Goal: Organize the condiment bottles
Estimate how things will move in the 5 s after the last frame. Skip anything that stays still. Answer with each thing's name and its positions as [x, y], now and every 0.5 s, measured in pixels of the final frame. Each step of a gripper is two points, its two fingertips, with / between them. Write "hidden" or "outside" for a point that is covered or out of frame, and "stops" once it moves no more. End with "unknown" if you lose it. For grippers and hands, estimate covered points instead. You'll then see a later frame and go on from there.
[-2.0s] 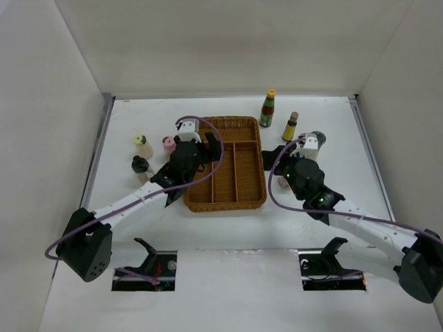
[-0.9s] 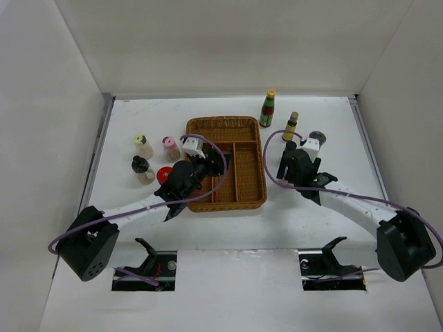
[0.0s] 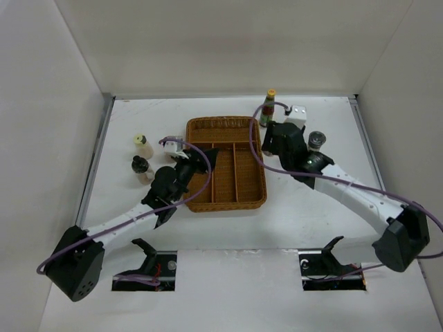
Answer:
small white-lidded jar: [270, 148] [223, 127] hidden [200, 131] stops
red sauce bottle with green label: [267, 109] [267, 109] [267, 109] [267, 109] [267, 109] [267, 109] [267, 109] [267, 109] [269, 110] [266, 108] [249, 104]
robot's left gripper: [203, 146]/[217, 147] [174, 145]/[188, 142] [174, 147]/[188, 144] [175, 148]/[189, 145] [178, 150]/[192, 147] [179, 152]/[193, 148] stops
robot's right gripper: [266, 136]/[283, 138] [219, 117]/[234, 116] [197, 130]/[210, 128] [193, 125]/[210, 123] [258, 73]/[271, 75] [266, 92]/[281, 93] [267, 89]/[277, 90] [266, 91]/[277, 92] [269, 94]/[276, 94] [269, 91]/[277, 90] [239, 89]/[247, 88]

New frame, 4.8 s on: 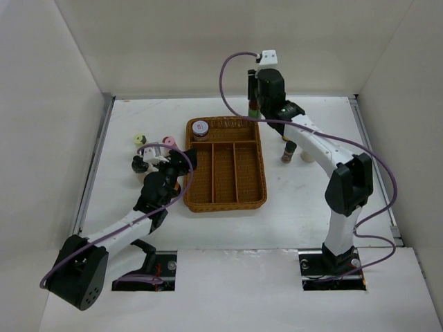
red sauce bottle with green label: [255, 100] [236, 113] [225, 122] stops
salt grinder with grey top: [314, 147] [314, 147] [314, 147] [314, 147] [314, 147] [314, 147] [313, 146] [293, 130] [253, 119] [244, 125] [241, 127]
robot's left gripper: [181, 151]/[195, 148] [182, 152]/[196, 148] [182, 152]/[196, 148] [183, 152]/[197, 149] [192, 151]/[203, 150] [222, 160]/[235, 164] [221, 159]/[234, 163] [218, 156]/[231, 159] [207, 148]/[221, 151] stops
robot's right gripper: [252, 84]/[260, 83] [224, 103]/[232, 101] [222, 107]/[230, 106] [219, 108]/[235, 105] [277, 100]/[279, 101] [315, 131]/[331, 140] [310, 134]/[324, 141] [306, 120]/[322, 126] [246, 102]/[262, 103] [237, 115]/[251, 116] [236, 111]/[253, 112]

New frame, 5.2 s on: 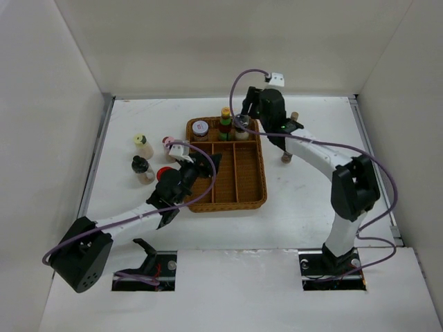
small yellow-labelled bottle: [290, 127] [290, 127] [290, 127] [290, 127] [291, 125] [275, 132] [259, 141] [247, 147] stops
robot's left gripper: [206, 151]/[220, 153] [206, 151]/[220, 153] [206, 151]/[220, 153] [206, 151]/[220, 153] [206, 151]/[220, 153] [203, 150]/[218, 151] [201, 149]/[216, 150] [201, 150]/[216, 151] [201, 150]/[216, 151] [207, 149]/[215, 149] [172, 157]/[193, 152]
robot's right gripper: [245, 101]/[259, 103] [288, 111]/[303, 115] [289, 111]/[300, 113] [291, 113]/[298, 115] [293, 111]/[299, 113] [268, 115]/[275, 115] [246, 136]/[253, 135] [242, 134]/[249, 133] [244, 126]/[259, 124] [269, 144]/[274, 145] [255, 154]/[270, 154]

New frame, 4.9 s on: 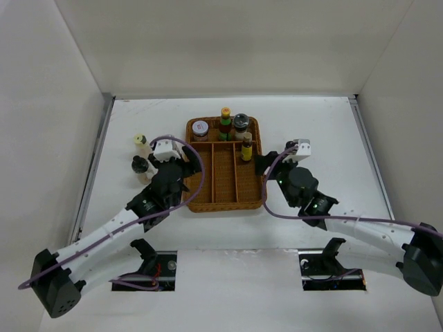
robot's left gripper: [174, 155]/[195, 151] [157, 176]/[180, 170] [156, 180]/[178, 174] [160, 180]/[179, 175] [165, 155]/[185, 153] [203, 142]/[222, 144] [215, 140]/[233, 142] [214, 141]/[235, 143] [181, 128]/[200, 124] [162, 148]/[180, 142] [160, 148]/[177, 142]
robot's right gripper: [255, 154]/[270, 154] [254, 157]/[271, 157] [250, 161]/[268, 160] [249, 162]/[267, 161] [248, 162]/[267, 161] [255, 155]/[274, 156] [261, 153]/[279, 156] [263, 153]/[281, 156] [263, 154]/[280, 156] [259, 156]/[277, 158] [255, 160]/[273, 161]

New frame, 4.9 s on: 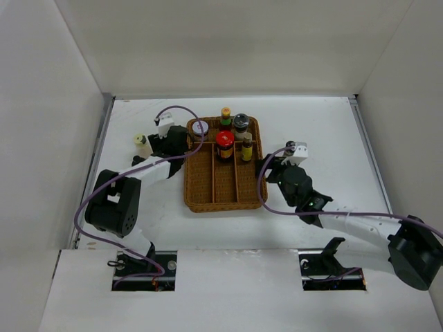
robot's left gripper: [160, 149]/[177, 144] [166, 144]/[178, 140] [175, 132]/[188, 129] [195, 151]/[207, 150] [195, 150]/[208, 149] [181, 140]/[202, 136] [137, 173]/[157, 163] [133, 173]/[151, 162] [132, 170]/[147, 160] [131, 171]/[145, 161] [136, 165]/[150, 156]

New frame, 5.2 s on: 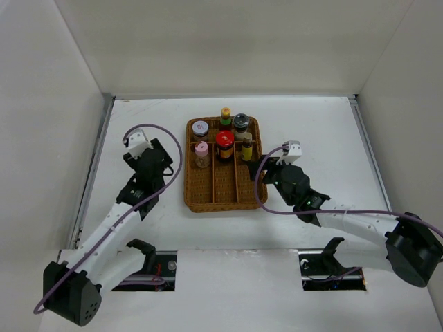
pale-yellow-capped shaker: hidden [143, 147] [143, 147] [143, 147] [143, 147] hidden hidden hidden [213, 134] [227, 164] [224, 176]
robot's left gripper: [145, 157]/[160, 150] [183, 162]/[199, 160] [192, 167]/[208, 167] [184, 160]/[206, 159] [144, 146]/[161, 136] [127, 144]/[144, 132] [132, 145]/[146, 135] [145, 130]/[157, 124] [196, 123]/[211, 121] [218, 160]/[231, 161] [218, 169]/[233, 170]
robot's right gripper: [248, 162]/[266, 162] [248, 162]/[266, 162] [248, 162]/[266, 162] [248, 162]/[266, 162] [248, 162]/[266, 162] [248, 162]/[266, 162] [247, 164]/[265, 163] [247, 164]/[265, 164] [255, 157]/[272, 157] [267, 151]/[284, 153] [268, 152]/[286, 156]

